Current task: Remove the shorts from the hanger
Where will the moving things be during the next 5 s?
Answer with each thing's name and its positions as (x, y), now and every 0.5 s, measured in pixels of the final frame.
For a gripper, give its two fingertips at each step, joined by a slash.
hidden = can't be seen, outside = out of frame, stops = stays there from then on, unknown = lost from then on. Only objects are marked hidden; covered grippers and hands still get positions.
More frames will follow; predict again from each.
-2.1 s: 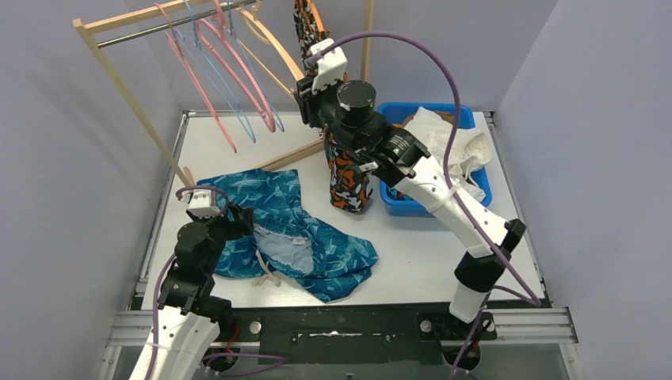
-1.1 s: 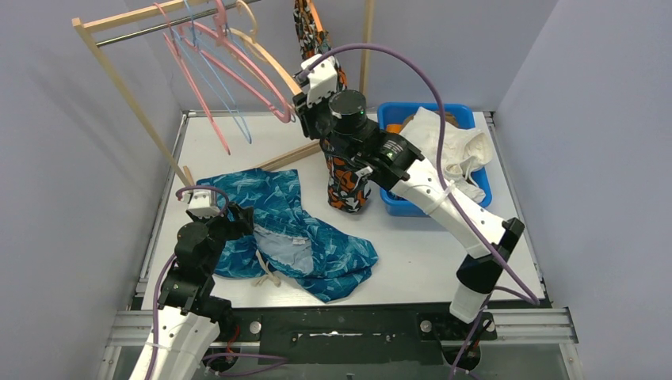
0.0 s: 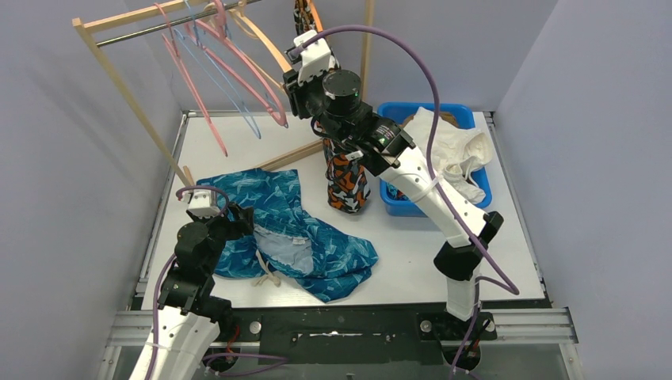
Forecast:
blue patterned shorts: (286, 235) (286, 235) (286, 235) (286, 235) (286, 235) (286, 235) (286, 234) (286, 233) (286, 233) (291, 238) (298, 242)
wooden hanger: (264, 45) (264, 49) (271, 58) stops
robot's left gripper: (227, 208)/(251, 206) (227, 208)/(251, 207) (228, 209)/(251, 207) (221, 209)/(245, 206) (215, 212)/(239, 207) stops
robot's right gripper: (285, 86)/(295, 80) (289, 88)/(298, 82) (300, 150)/(323, 132) (292, 251)/(305, 218) (283, 286)/(291, 254) (278, 278)/(282, 262) (289, 242)/(290, 239) (294, 242)/(307, 222) (286, 256)/(301, 230) (303, 257)/(308, 249) (327, 244)/(329, 241)

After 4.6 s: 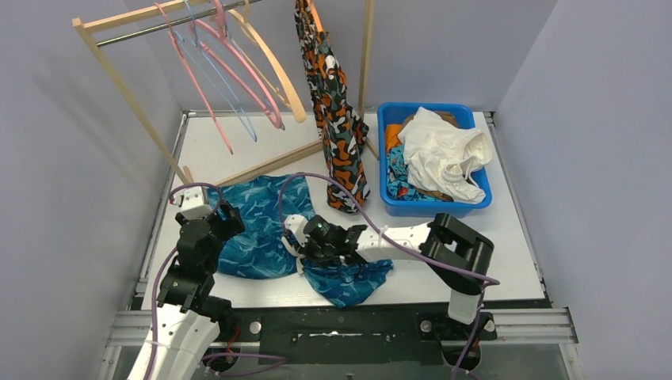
blue patterned shorts: (293, 239) (300, 243) (306, 247) (312, 250) (311, 250) (313, 249) (333, 244) (353, 232) (389, 219) (410, 201) (414, 178)
robot's right gripper: (310, 258)/(312, 254) (331, 238)/(333, 234) (326, 254)/(345, 233) (312, 238)/(343, 227) (304, 252)/(333, 242) (322, 249)/(325, 247) (345, 236)/(349, 235) (362, 215)/(366, 215) (403, 205)/(408, 204) (429, 185)/(434, 185) (464, 118)/(470, 119)

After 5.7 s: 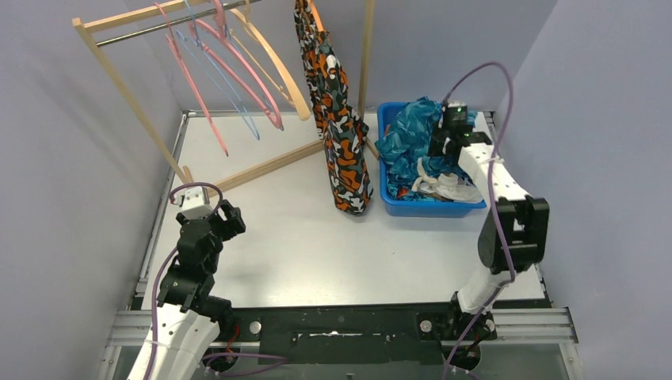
blue patterned shorts: (420, 145) (422, 148) (423, 149) (427, 148) (427, 151) (425, 152) (425, 154) stops
robot's right gripper: (431, 155)/(435, 155) (429, 157)/(444, 160) (408, 123)/(432, 129) (397, 173)/(421, 175) (418, 147)/(447, 151) (434, 194)/(460, 201) (438, 176)/(471, 184) (413, 187)/(441, 179) (371, 198)/(392, 180) (338, 131)/(370, 115) (321, 95)/(353, 82)

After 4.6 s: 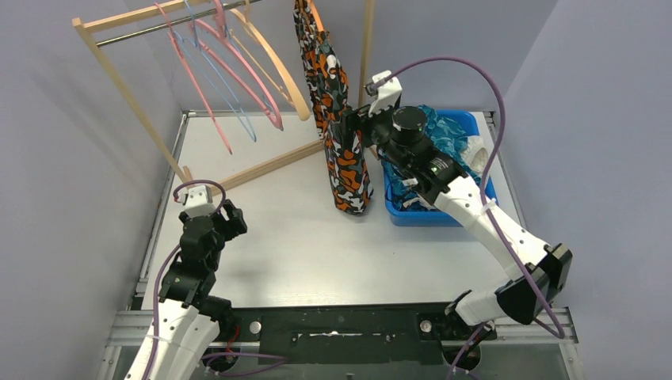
orange hanger: (314, 14) (313, 14) (312, 14) (313, 12) (315, 10) (313, 8) (315, 7) (312, 6) (312, 4) (322, 3) (332, 7)
robot's right gripper: (334, 124)/(366, 109) (317, 85)/(349, 73) (320, 73)/(335, 67) (324, 68)/(339, 63) (325, 60)/(342, 54) (326, 48)/(342, 41) (329, 47)/(344, 38) (328, 41)/(343, 29) (333, 30)/(348, 19) outside (352, 27)/(383, 10)

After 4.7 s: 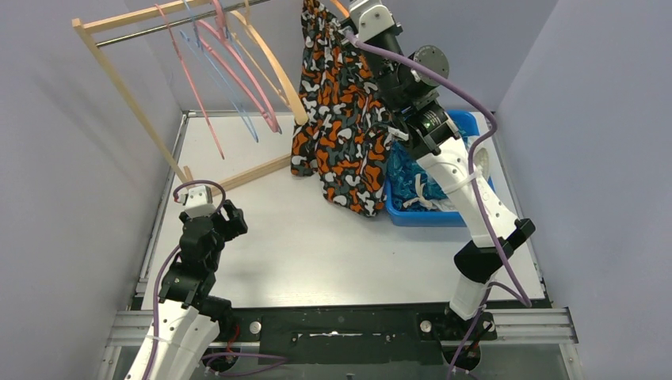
orange camouflage shorts: (340, 110) (341, 106) (341, 106) (333, 103) (325, 108) (326, 108) (325, 114) (328, 120) (327, 114) (333, 134) (339, 159)
orange hanger: (333, 5) (331, 8) (331, 8) (323, 8) (320, 6) (309, 4) (304, 15) (300, 19) (303, 11) (311, 37) (317, 72)
robot's right gripper: outside (362, 50)/(398, 33) (334, 78)/(362, 63) (334, 73)/(347, 67) (323, 52)/(337, 43) (317, 49)/(331, 38) (325, 69)/(338, 57) (327, 66)/(341, 54) (331, 55)/(346, 42) (337, 65)/(352, 53) (354, 121)/(368, 110)

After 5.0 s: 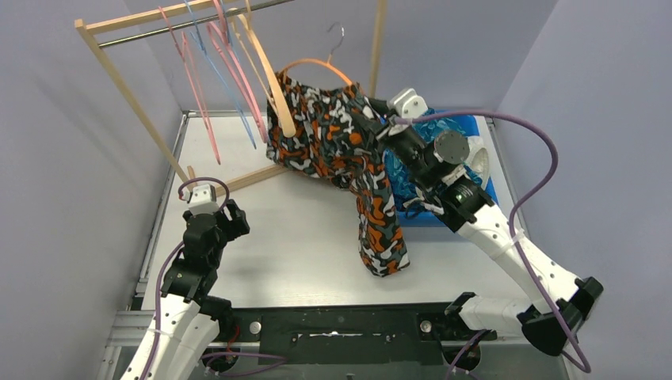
orange camouflage shorts: (340, 155) (317, 213) (295, 268) (295, 270) (295, 272) (294, 267) (293, 262) (293, 260) (294, 258) (293, 255) (293, 253)
orange hanger: (318, 66) (297, 158) (277, 245) (276, 244) (275, 243) (272, 235) (268, 227) (269, 226) (270, 225) (264, 223) (262, 222)
robot's left gripper: (218, 217)/(242, 211) (226, 212)/(250, 209) (251, 206)/(272, 210) (278, 222)/(293, 226) (283, 225)/(293, 228) (281, 217)/(283, 218) (268, 210)/(270, 211) (264, 208)/(265, 208) (268, 209)/(270, 210) (251, 207)/(253, 207) (259, 209)/(261, 209)
robot's right gripper: (352, 110)/(366, 98) (352, 216)/(360, 207) (328, 255)/(333, 244) (327, 252)/(332, 241) (319, 255)/(325, 243) (321, 249)/(329, 236) (314, 228)/(333, 210) (298, 233)/(305, 226) (310, 229)/(315, 225) (363, 208)/(365, 207) (309, 227)/(323, 216)

